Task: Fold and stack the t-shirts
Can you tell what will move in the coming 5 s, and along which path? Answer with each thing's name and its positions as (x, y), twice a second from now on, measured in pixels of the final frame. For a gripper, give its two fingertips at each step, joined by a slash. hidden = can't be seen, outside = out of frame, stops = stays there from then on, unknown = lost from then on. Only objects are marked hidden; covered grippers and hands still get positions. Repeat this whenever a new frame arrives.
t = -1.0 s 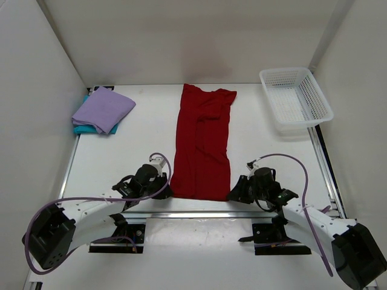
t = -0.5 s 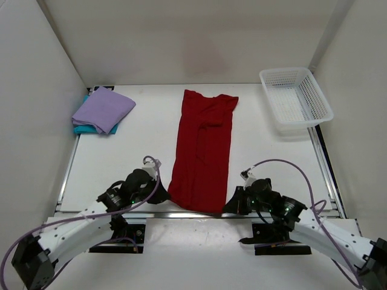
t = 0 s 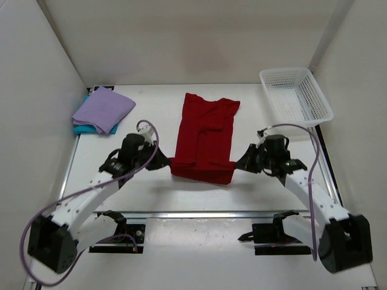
red t-shirt: (205, 139) (206, 134) (207, 132) (206, 132) (205, 133) (204, 134) (204, 134) (204, 134) (204, 140) (201, 160) (202, 153)
robot's left gripper: (171, 161)/(171, 161) (179, 128)/(179, 128) (176, 128)/(180, 126) (185, 157)/(187, 157) (180, 166)/(182, 165) (173, 157)/(176, 155) (167, 165)/(173, 162) (171, 163)/(174, 161) (173, 169)/(173, 169) (165, 181)/(165, 181) (181, 121)/(181, 121)
robot's right gripper: (234, 165)/(235, 166) (234, 137)/(235, 137) (230, 126)/(236, 129) (201, 139)/(202, 139) (195, 129)/(196, 129) (215, 142)/(216, 142) (229, 167)/(232, 168) (222, 167)/(225, 169) (225, 174)/(226, 175) (225, 189)/(226, 189) (234, 131)/(235, 132)

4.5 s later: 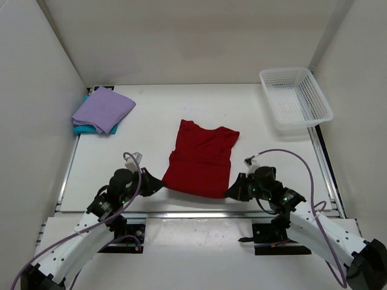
red t-shirt: (201, 160) (202, 153) (203, 146) (204, 139) (199, 151) (198, 152) (198, 152) (198, 152) (202, 151) (182, 110) (153, 98)
robot's left gripper: (165, 183)/(165, 183) (180, 122)/(180, 122) (176, 122)/(180, 120) (190, 140)/(194, 139) (178, 161)/(181, 159) (177, 132)/(181, 130) (166, 137)/(170, 133) (158, 156)/(168, 150) (178, 154)/(182, 151) (185, 113)/(185, 113) (96, 96)/(100, 84)
robot's right gripper: (224, 194)/(226, 194) (234, 133)/(235, 133) (231, 122)/(238, 126) (221, 145)/(222, 146) (224, 158)/(225, 158) (214, 131)/(215, 131) (225, 136)/(225, 137) (217, 136)/(225, 138) (219, 154)/(226, 156) (222, 158)/(228, 161) (217, 161)/(224, 164)

